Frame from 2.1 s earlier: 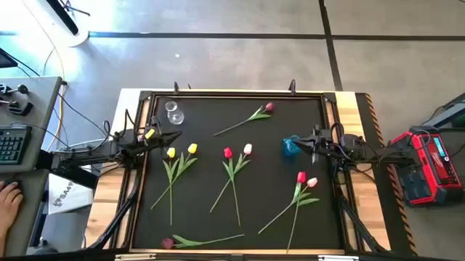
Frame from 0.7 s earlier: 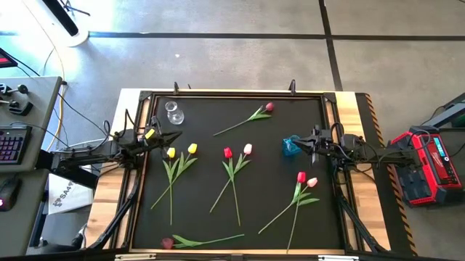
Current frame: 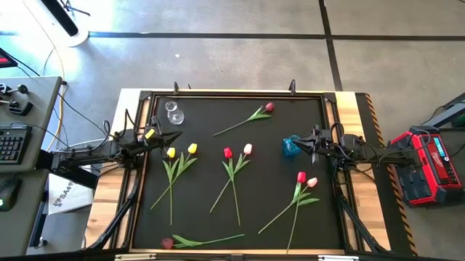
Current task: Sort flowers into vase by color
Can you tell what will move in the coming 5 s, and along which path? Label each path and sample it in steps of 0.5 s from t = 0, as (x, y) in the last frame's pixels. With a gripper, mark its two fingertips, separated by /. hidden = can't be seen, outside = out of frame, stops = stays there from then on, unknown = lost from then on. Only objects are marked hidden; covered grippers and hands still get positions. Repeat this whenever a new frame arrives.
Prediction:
left gripper: (182, 131)/(182, 133) (182, 131)/(182, 133) (182, 131)/(182, 133) (182, 132)/(182, 134) (187, 137)/(187, 139) (198, 136)/(198, 140) (213, 132)/(213, 137) (227, 127)/(227, 133) (241, 120)/(241, 128) (248, 114)/(247, 123) (244, 115)/(245, 124)
right gripper: (292, 141)/(292, 139) (292, 141)/(292, 139) (292, 141)/(292, 139) (294, 135)/(295, 133) (301, 117)/(304, 112) (297, 109)/(302, 103) (284, 112)/(289, 106) (273, 115)/(280, 109) (274, 119)/(281, 112) (280, 126)/(289, 117) (281, 131)/(291, 121)

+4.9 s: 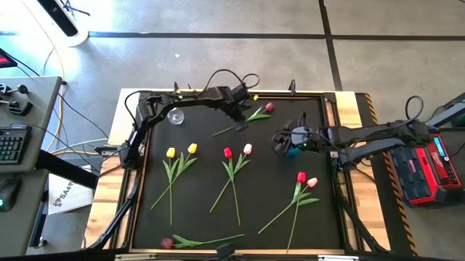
dark red tulip: (251, 117) (251, 117) (252, 115) (255, 110) (257, 106) (262, 104) (265, 105) (263, 116) (262, 124) (263, 122) (264, 119)
left gripper: (246, 115)/(246, 123) (240, 119)/(241, 125) (238, 119)/(239, 123) (239, 116)/(240, 119) (240, 114)/(240, 116) (239, 116)/(240, 118) (239, 119)/(240, 121) (239, 126)/(239, 128) (239, 132)/(239, 134) stops
right gripper: (282, 130)/(291, 120) (279, 134)/(290, 124) (278, 137)/(290, 127) (279, 137)/(291, 128) (279, 139)/(292, 129) (278, 144)/(289, 135) (274, 147)/(284, 139) (259, 141)/(268, 133) (248, 135)/(255, 127) (250, 130)/(254, 125) (253, 125)/(254, 123)

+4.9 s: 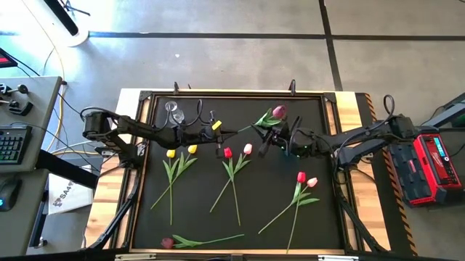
dark red tulip: (264, 121) (266, 112) (268, 102) (263, 100) (262, 97) (261, 93) (279, 95) (305, 98) (313, 99) (311, 103) (308, 109)
left gripper: (238, 130)/(238, 133) (235, 128)/(236, 132) (232, 125)/(234, 129) (229, 121)/(230, 126) (230, 131)/(230, 136) (230, 141)/(229, 147) (230, 139)/(230, 145) (231, 128)/(235, 136) (232, 124)/(237, 133) stops
right gripper: (251, 126)/(253, 124) (257, 118)/(259, 115) (259, 106)/(260, 104) (255, 105)/(257, 103) (257, 102)/(258, 100) (258, 99)/(260, 96) (276, 101)/(278, 99) (300, 107)/(302, 105) (306, 108)/(308, 106) (305, 114)/(306, 112) (303, 120)/(304, 118)

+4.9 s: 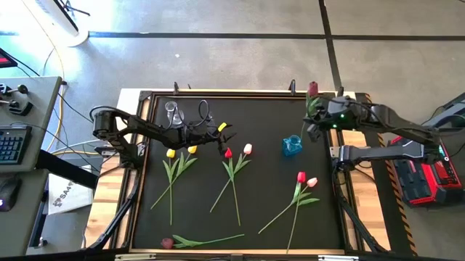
dark red tulip: (309, 108) (306, 111) (303, 114) (292, 123) stops
left gripper: (232, 124)/(238, 133) (232, 124)/(238, 133) (232, 124)/(238, 133) (232, 127)/(236, 135) (229, 146)/(227, 155) (223, 151)/(220, 160) (221, 158)/(217, 167) (225, 160)/(222, 170) (229, 159)/(227, 169) (230, 159)/(227, 169) (230, 152)/(228, 162)
right gripper: (303, 120)/(304, 117) (301, 123)/(302, 121) (299, 127)/(300, 124) (295, 136)/(299, 128) (297, 136)/(302, 129) (292, 147)/(296, 138) (287, 156)/(293, 146) (288, 155)/(294, 145) (293, 153)/(300, 143) (296, 157)/(302, 147) (294, 166)/(300, 156)

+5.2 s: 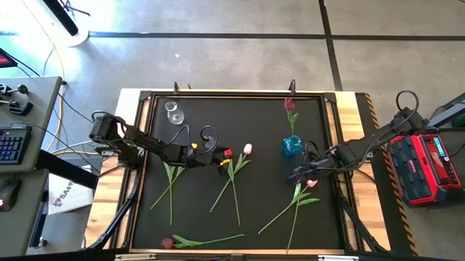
yellow tulip: (177, 173) (177, 173) (177, 173) (177, 173) (177, 173) (177, 172) (178, 171) (178, 168) (185, 163) (198, 164) (215, 170)
yellow tulip: (171, 181) (171, 181) (171, 181) (171, 181) (171, 181) (171, 181) (170, 180) (165, 175) stops
left gripper: (230, 149)/(229, 159) (218, 157)/(216, 167) (207, 166)/(203, 175) (198, 162)/(191, 170) (193, 163)/(185, 167) (186, 164)/(181, 162) (184, 163)/(182, 161) (187, 162)/(185, 161) (198, 154)/(198, 156) (210, 156)/(210, 159) (221, 164)/(221, 167)
right gripper: (294, 170)/(299, 159) (287, 173)/(294, 162) (281, 177)/(288, 165) (268, 181)/(282, 168) (264, 180)/(279, 176) (264, 180)/(268, 177) (264, 180)/(268, 177) (264, 180)/(268, 177) (263, 179)/(267, 176) (258, 179)/(262, 176) (250, 179)/(255, 175)

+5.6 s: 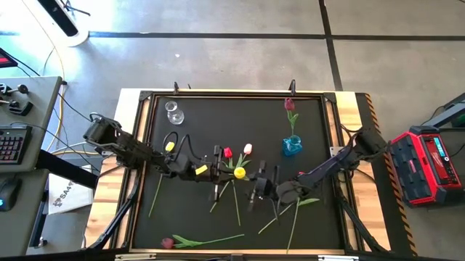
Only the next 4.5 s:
yellow tulip: (235, 176) (234, 179) (235, 178) (245, 167) (285, 137) (317, 113) (317, 112) (314, 115) (303, 125) (294, 120)
left gripper: (235, 174)/(235, 176) (232, 178)/(232, 180) (234, 176)/(234, 181) (238, 167)/(239, 174) (238, 164)/(239, 172) (238, 161)/(239, 169) (238, 158)/(239, 166) (238, 156)/(239, 163) (237, 154)/(238, 162) (231, 150)/(233, 158)
right gripper: (241, 179)/(246, 174) (240, 175)/(243, 172) (237, 179)/(238, 176) (249, 170)/(251, 167) (285, 142)/(286, 139) (313, 119)/(315, 116) (313, 118)/(314, 115) (310, 121)/(312, 118) (303, 132)/(305, 128) (301, 137)/(305, 131)

